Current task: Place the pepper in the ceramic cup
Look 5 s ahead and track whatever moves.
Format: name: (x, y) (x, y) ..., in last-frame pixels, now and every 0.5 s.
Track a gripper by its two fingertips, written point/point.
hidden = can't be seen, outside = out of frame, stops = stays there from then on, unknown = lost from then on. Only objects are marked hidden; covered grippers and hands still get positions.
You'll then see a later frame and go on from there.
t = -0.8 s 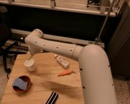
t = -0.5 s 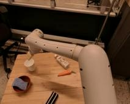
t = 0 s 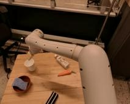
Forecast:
robot's right gripper: (40, 52)/(28, 60) (40, 52)/(28, 60) (40, 52)/(28, 60) (45, 48)/(35, 57) (55, 50)/(46, 60) (63, 60)/(54, 69) (67, 64)/(58, 74) (69, 67)/(61, 77) (71, 66)/(65, 76) (69, 67)/(64, 75) (67, 68)/(63, 74)

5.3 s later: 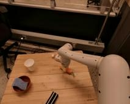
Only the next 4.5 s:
orange pepper with green stem: (67, 70) (61, 64) (45, 54) (31, 49) (26, 50) (23, 55) (23, 57) (24, 57) (25, 57) (27, 58)
robot's right gripper: (67, 67)/(63, 73) (63, 63)/(61, 68) (44, 55)/(43, 55) (28, 48)/(27, 48) (23, 49)/(22, 50) (21, 56)/(21, 57) (22, 56)/(21, 56) (21, 56)/(21, 57) (24, 54)/(20, 62) (27, 53)/(22, 65)

